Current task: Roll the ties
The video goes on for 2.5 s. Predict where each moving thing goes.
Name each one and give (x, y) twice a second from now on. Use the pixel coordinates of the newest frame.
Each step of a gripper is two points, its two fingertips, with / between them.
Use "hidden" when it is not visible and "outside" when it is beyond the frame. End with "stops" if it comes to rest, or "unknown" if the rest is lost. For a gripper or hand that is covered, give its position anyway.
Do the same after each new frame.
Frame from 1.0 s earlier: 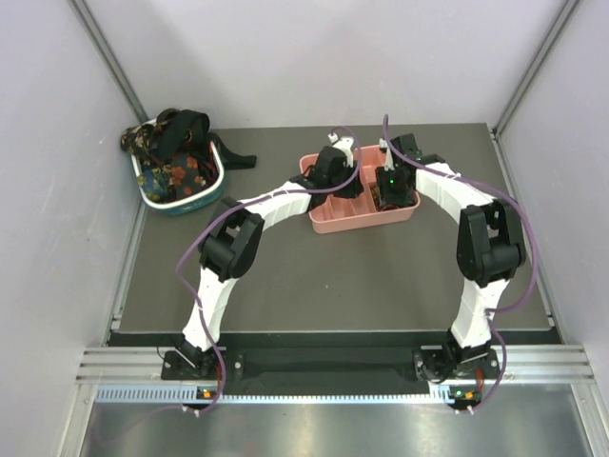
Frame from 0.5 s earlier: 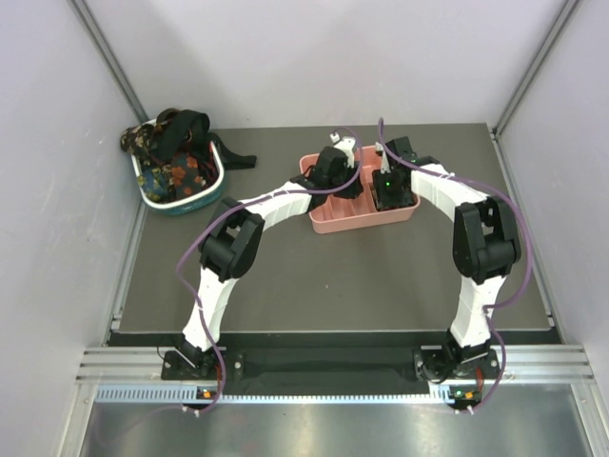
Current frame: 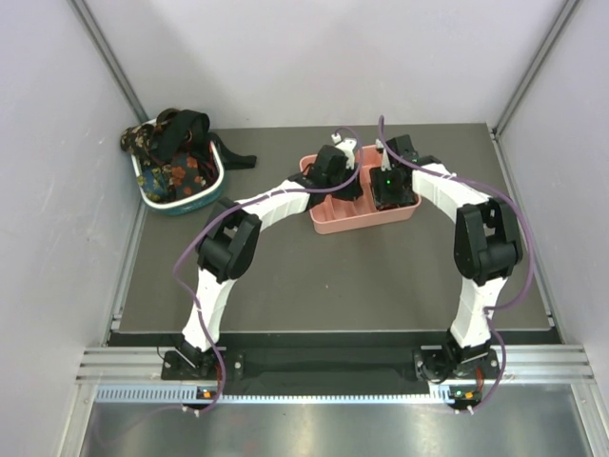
robot's left gripper: (354, 191)/(361, 193) (352, 193)/(359, 194) (351, 195)/(358, 196) (349, 199)/(355, 201) (348, 197)/(354, 199) (303, 205)/(332, 213)
robot's right gripper: (377, 206)/(392, 204) (376, 205)/(393, 203) (375, 205)/(392, 203) (377, 201)/(395, 198) (375, 195)/(398, 191) (388, 193)/(421, 188)

